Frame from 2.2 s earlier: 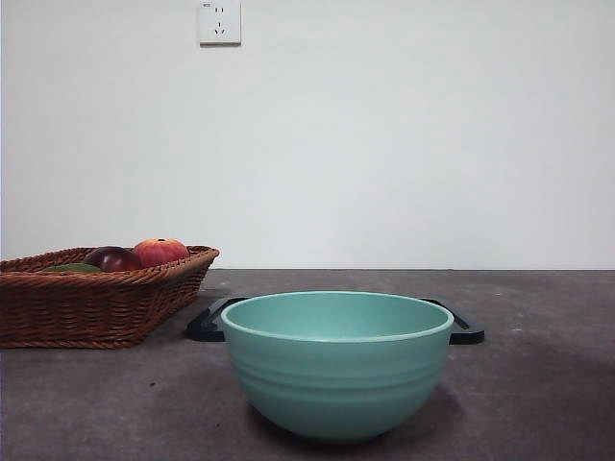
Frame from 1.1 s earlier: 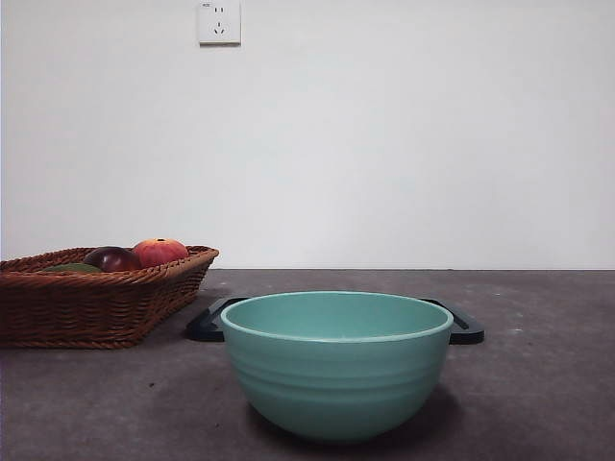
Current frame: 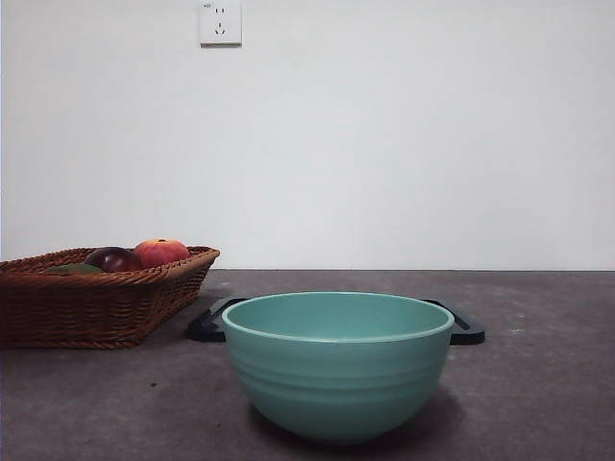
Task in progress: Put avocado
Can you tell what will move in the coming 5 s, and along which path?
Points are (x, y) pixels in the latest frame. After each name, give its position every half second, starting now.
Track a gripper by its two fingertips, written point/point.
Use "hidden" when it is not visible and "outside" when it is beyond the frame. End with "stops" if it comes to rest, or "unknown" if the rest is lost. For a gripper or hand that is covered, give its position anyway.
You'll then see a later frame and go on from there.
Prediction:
green avocado: (69, 289) (69, 289) (69, 289) (69, 289) (69, 289) (69, 289) (69, 289) (67, 279) (114, 200) (244, 171) (331, 292)
left gripper: outside outside outside outside (0, 53)/(60, 14) (12, 194)/(95, 163) (25, 278)/(122, 257) (27, 289)/(112, 281) (76, 204)/(159, 203) (197, 174)/(300, 177) (289, 297)/(395, 305)

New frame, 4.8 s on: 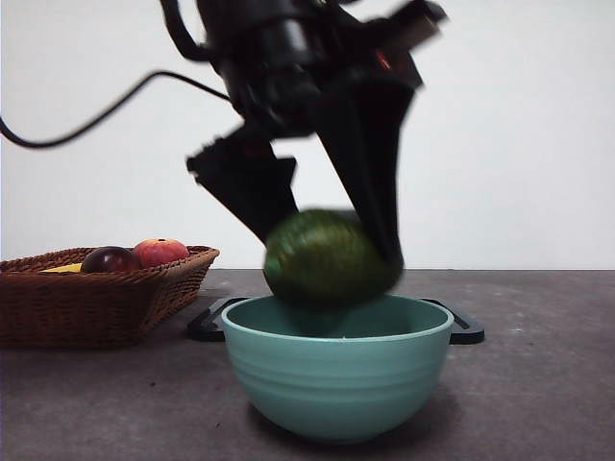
green avocado: (332, 259) (330, 346) (347, 359) (351, 361) (350, 361) (350, 361) (349, 361) (338, 358) (338, 334) (316, 267) (317, 280)
teal bowl: (337, 366) (337, 366) (342, 367) (340, 368) (340, 368) (340, 368) (340, 368) (340, 366) (341, 341) (317, 272) (318, 284)
left gripper: (286, 264)/(396, 272) (293, 351)/(395, 360) (296, 354)/(438, 340) (269, 181)/(398, 138) outside outside outside outside outside outside outside
right gripper: outside outside outside outside outside outside (467, 216)/(571, 266) (391, 352)/(510, 371) (408, 331)/(449, 336) (375, 267)/(385, 268) (365, 276)/(374, 280)

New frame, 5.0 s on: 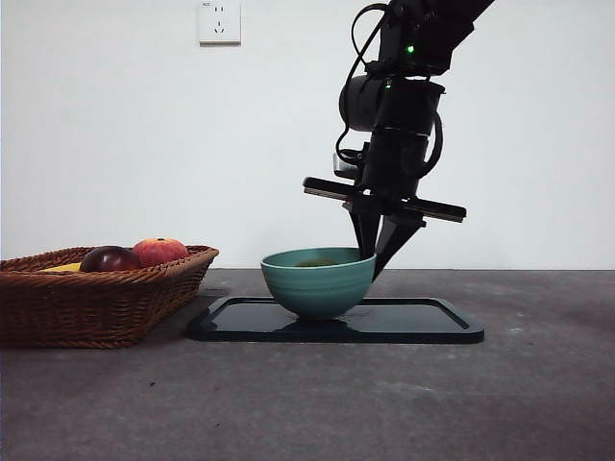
right gripper: (366, 277)/(372, 280) (350, 250)/(423, 254) (403, 29)/(496, 30) outside outside outside outside outside outside outside outside

